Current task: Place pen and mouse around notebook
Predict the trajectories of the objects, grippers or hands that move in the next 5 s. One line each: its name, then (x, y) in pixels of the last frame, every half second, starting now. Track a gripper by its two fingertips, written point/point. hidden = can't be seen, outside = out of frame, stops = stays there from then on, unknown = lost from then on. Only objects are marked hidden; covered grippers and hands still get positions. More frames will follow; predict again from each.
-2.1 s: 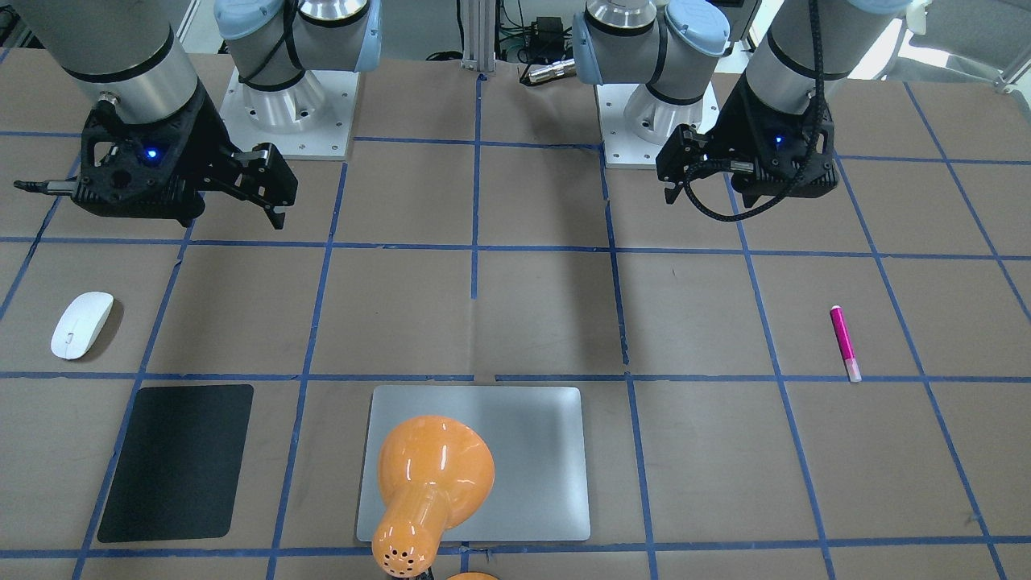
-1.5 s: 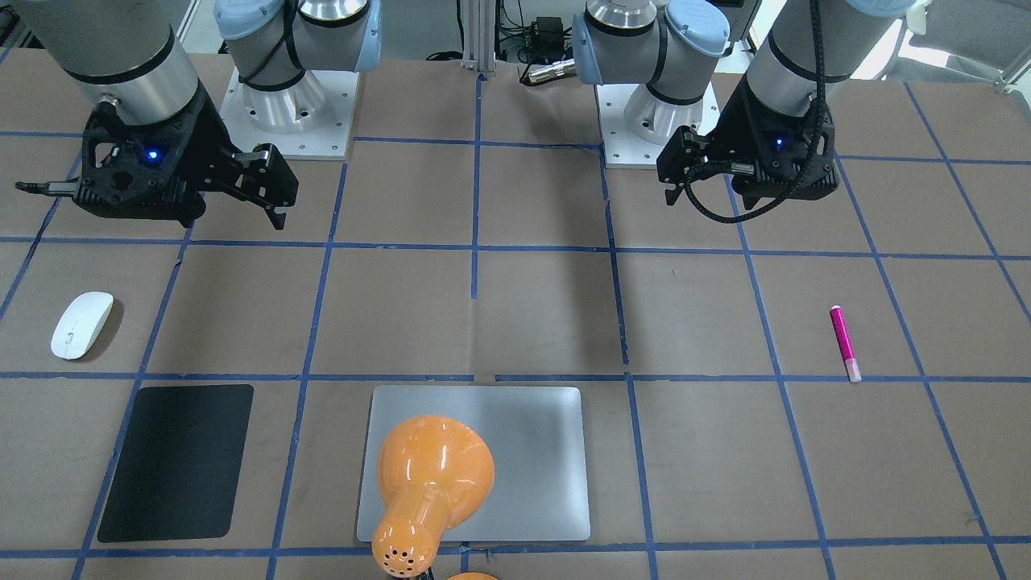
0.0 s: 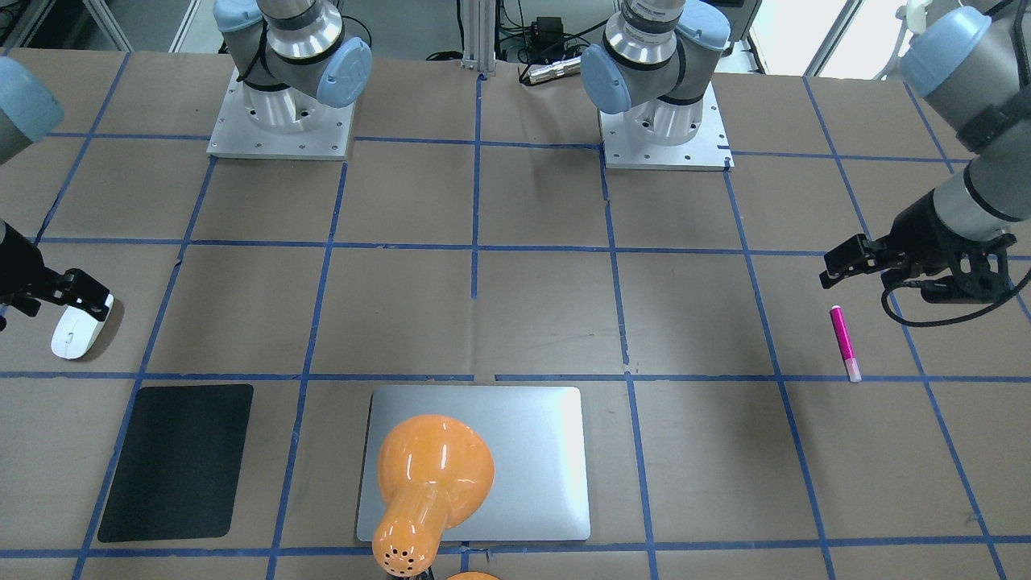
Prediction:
white computer mouse: (82, 324) (82, 324) (82, 324) (82, 324) (77, 321) (70, 318) (89, 345) (121, 385) (149, 416) (177, 446) (182, 451)
pink pen: (844, 343) (844, 343) (844, 343) (844, 343) (844, 342) (844, 340) (842, 349) (833, 363) (734, 363) (635, 364) (555, 347)
robot's left gripper: (877, 282)/(821, 282) (898, 321)/(843, 316) (878, 340)/(826, 334) (867, 349)/(820, 343) (857, 346)/(824, 342) (841, 341)/(831, 340) (860, 344)/(851, 344) (833, 361)/(824, 365) (747, 371)/(739, 377) (635, 362)/(628, 370) (553, 343)/(548, 352)
robot's right gripper: (106, 315)/(42, 311) (100, 320)/(40, 313) (109, 320)/(51, 313) (111, 331)/(54, 324) (106, 331)/(57, 325) (96, 326)/(58, 321) (86, 326)/(44, 322) (148, 391)/(103, 390) (192, 444)/(147, 447) (205, 448)/(162, 451) (213, 450)/(157, 453)

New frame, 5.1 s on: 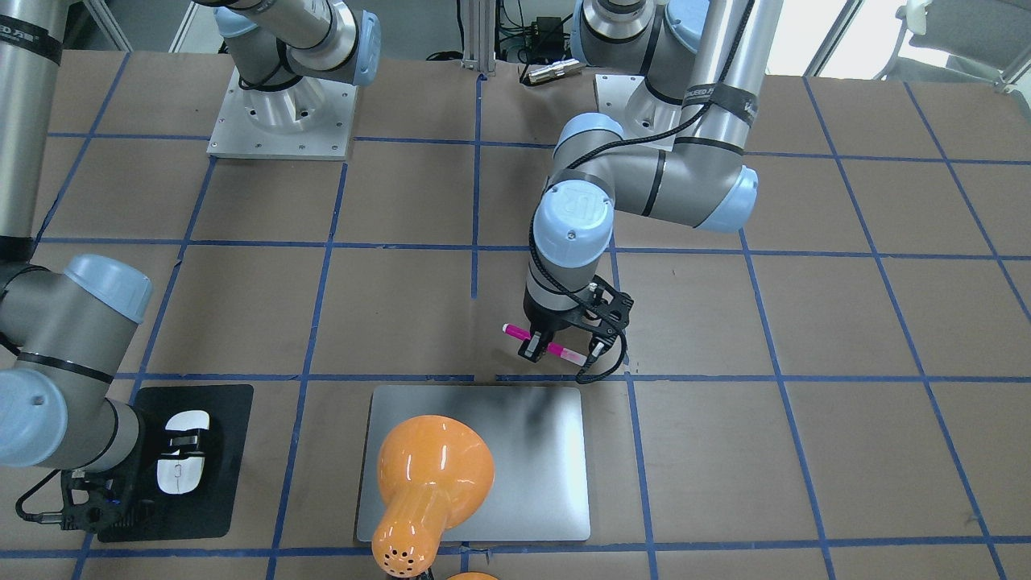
pink pen: (544, 345) (498, 339) (485, 336) (476, 334) stops
robot's left gripper: (544, 341)/(540, 350) (497, 336)/(494, 345) (480, 328)/(476, 337) (478, 320)/(469, 337) (519, 317)/(480, 352) (613, 328)/(558, 349) (737, 295)/(667, 301) (759, 248)/(687, 254) (756, 225)/(683, 229) (748, 205)/(677, 206) (750, 206)/(679, 207)
robot's right gripper: (214, 450)/(153, 454) (200, 446)/(126, 451) (244, 349)/(159, 352) (266, 227)/(182, 229) (281, 213)/(198, 217) (286, 219)/(198, 223) (304, 226)/(219, 231) (284, 231)/(198, 232) stops

